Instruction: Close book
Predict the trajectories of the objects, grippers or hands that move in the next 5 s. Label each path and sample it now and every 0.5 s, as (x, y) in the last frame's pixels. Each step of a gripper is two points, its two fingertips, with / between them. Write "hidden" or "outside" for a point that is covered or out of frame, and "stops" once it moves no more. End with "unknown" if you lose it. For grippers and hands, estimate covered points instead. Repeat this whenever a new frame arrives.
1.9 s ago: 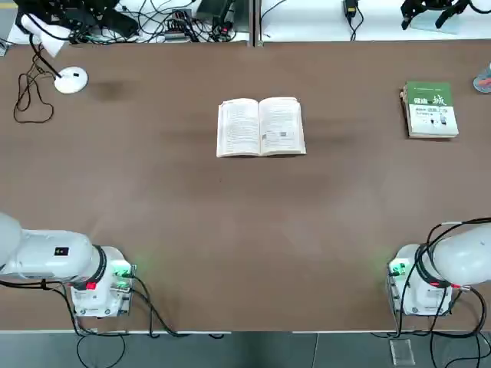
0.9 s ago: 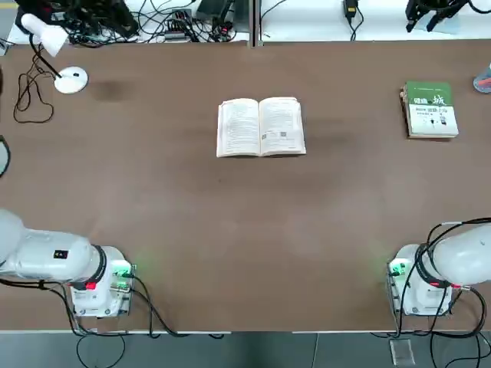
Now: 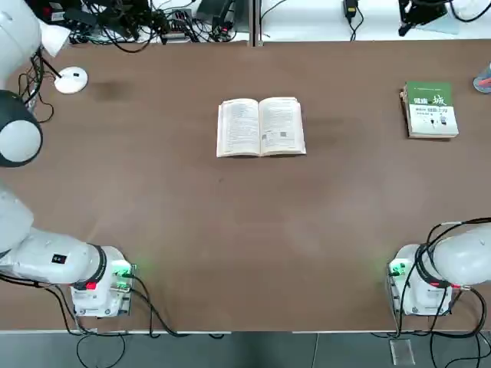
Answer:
left gripper: (137, 40)/(164, 41) (150, 44)/(178, 49) (161, 50)/(187, 56) (170, 57)/(195, 62) (177, 63)/(201, 69) (181, 68)/(205, 74) (184, 71)/(207, 78) (186, 73)/(209, 79) (188, 74)/(210, 81) (190, 76)/(212, 83) (190, 78)/(213, 84)
right gripper: (400, 35)/(403, 35) (368, 47)/(371, 49) (344, 60)/(346, 62) (328, 69)/(331, 71) (316, 78)/(319, 80) (308, 88)/(310, 90) (303, 99)/(305, 101) (301, 105)/(303, 107) (300, 110)/(302, 111) (299, 115)/(302, 116) (296, 117)/(298, 119)

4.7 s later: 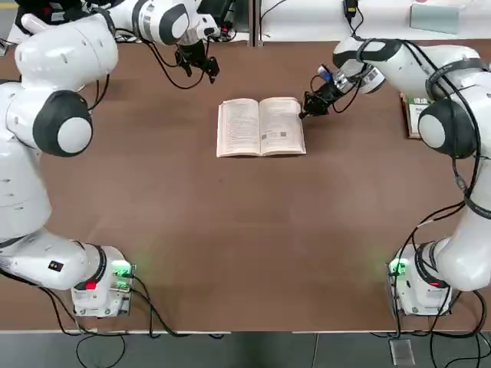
left gripper: (190, 77)/(213, 84) (190, 78)/(213, 84) (191, 80)/(213, 86) (195, 83)/(217, 89) (197, 84)/(218, 91) (201, 86)/(222, 93) (207, 87)/(228, 95) (216, 89)/(234, 98) (228, 94)/(234, 99) (232, 97)/(236, 100) (238, 98)/(241, 101)

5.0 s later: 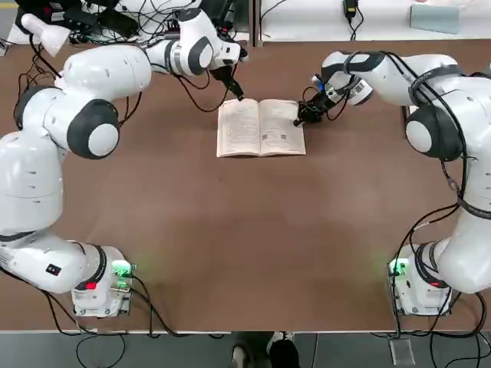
left gripper: (238, 98)/(241, 101) (239, 99)/(242, 102) (240, 100)/(243, 103) (241, 101)/(244, 103) (242, 101)/(245, 103) (244, 101)/(247, 102) (245, 102)/(248, 103) (245, 103)/(248, 104) stops

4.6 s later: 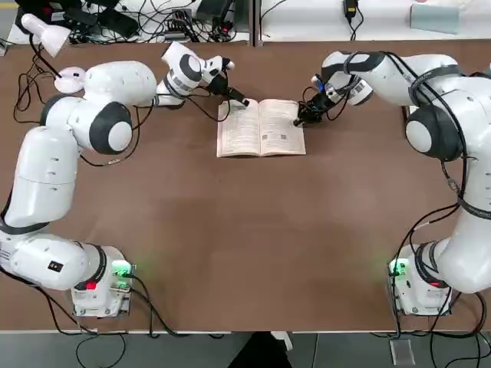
white paperback book: (261, 127) (261, 127) (261, 127) (262, 127) (262, 127) (264, 126) (266, 125) (267, 125) stops
left gripper: (245, 106)/(249, 105) (246, 106)/(250, 105) (247, 106)/(250, 104) (248, 105)/(251, 103) (249, 104)/(251, 101) (249, 102)/(252, 99) (247, 99)/(250, 97) (246, 97)/(249, 94) (246, 95)/(249, 93) (240, 101)/(252, 92) (239, 104)/(255, 91)

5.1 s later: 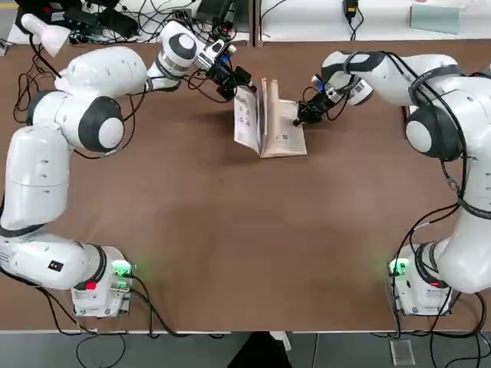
white paperback book: (269, 122) (275, 122) (280, 123) (281, 123) stops
left gripper: (239, 105)/(255, 91) (245, 106)/(261, 91) (250, 107)/(267, 92) (251, 103)/(268, 88) (248, 98)/(267, 84) (240, 90)/(260, 80) (226, 78)/(249, 72) (210, 62)/(233, 61) (193, 47)/(218, 51) (163, 40)/(190, 41) (138, 38)/(167, 37)
right gripper: (294, 123)/(296, 126) (294, 123)/(296, 126) (294, 123)/(296, 126) (296, 123)/(298, 126) (298, 121)/(300, 123) (306, 112)/(308, 114) (319, 101)/(321, 104) (333, 92)/(335, 94) (347, 82)/(349, 84) (363, 80)/(366, 82) (387, 71)/(390, 72)

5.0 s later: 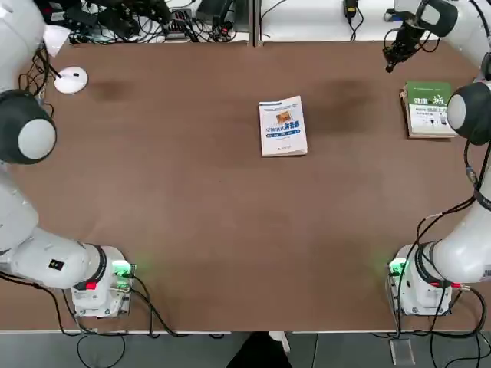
left gripper: (138, 38)/(167, 37) (118, 36)/(148, 35) (97, 35)/(128, 33) (69, 36)/(100, 30) (48, 33)/(79, 28) (41, 29)/(73, 26) (46, 38)/(80, 31) (43, 37)/(77, 31) (40, 36)/(74, 32) stops
right gripper: (387, 71)/(390, 72) (392, 65)/(405, 64) (398, 59)/(420, 55) (407, 48)/(433, 44) (414, 44)/(442, 43) (413, 40)/(445, 40) (427, 35)/(460, 35) (432, 29)/(466, 30) stops

